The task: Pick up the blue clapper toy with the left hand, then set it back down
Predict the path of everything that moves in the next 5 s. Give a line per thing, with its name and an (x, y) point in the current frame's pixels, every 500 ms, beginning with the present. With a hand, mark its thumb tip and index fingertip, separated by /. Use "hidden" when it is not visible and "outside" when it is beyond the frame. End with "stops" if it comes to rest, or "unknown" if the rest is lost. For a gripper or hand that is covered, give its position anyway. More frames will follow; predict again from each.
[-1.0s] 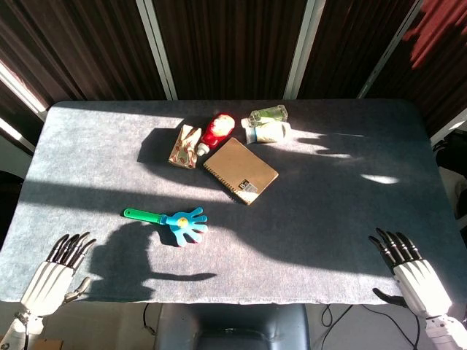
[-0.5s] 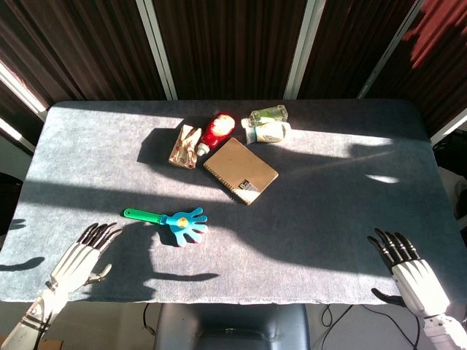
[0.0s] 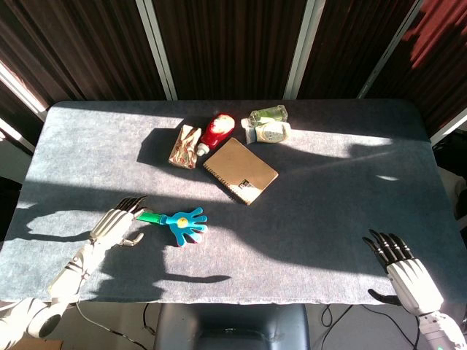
blue hand-shaped clapper toy with green handle: (171, 223) (171, 223) (171, 224) (174, 223) (176, 216) (159, 201) (167, 223) (152, 212) (115, 176) (165, 207) (165, 204)
left robot hand: (142, 234)/(147, 209) (156, 230)/(161, 209) (158, 231)/(165, 212) (160, 231)/(167, 215) (163, 226)/(168, 212) (148, 218)/(153, 216) (152, 236)/(160, 226) (142, 226)/(154, 221) (113, 201)/(131, 207) (148, 220)/(155, 206) (150, 216)/(157, 201)
right robot hand: (369, 290)/(363, 238) (370, 289)/(366, 236) (373, 287)/(370, 234) (373, 288)/(371, 235) (372, 289)/(369, 235) (374, 287)/(372, 234) (376, 286)/(374, 233) (376, 287)/(375, 233) (377, 289)/(375, 235) (376, 291)/(373, 238) (376, 293)/(371, 239)

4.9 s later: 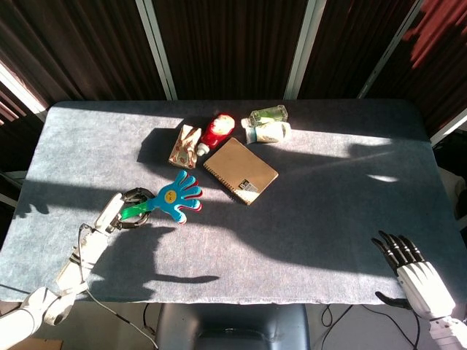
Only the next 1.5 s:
blue hand-shaped clapper toy with green handle: (163, 201) (173, 217) (180, 227) (180, 227)
left robot hand: (148, 214)/(155, 200) (159, 224)/(167, 206) (156, 234)/(166, 209) (144, 239)/(153, 208)

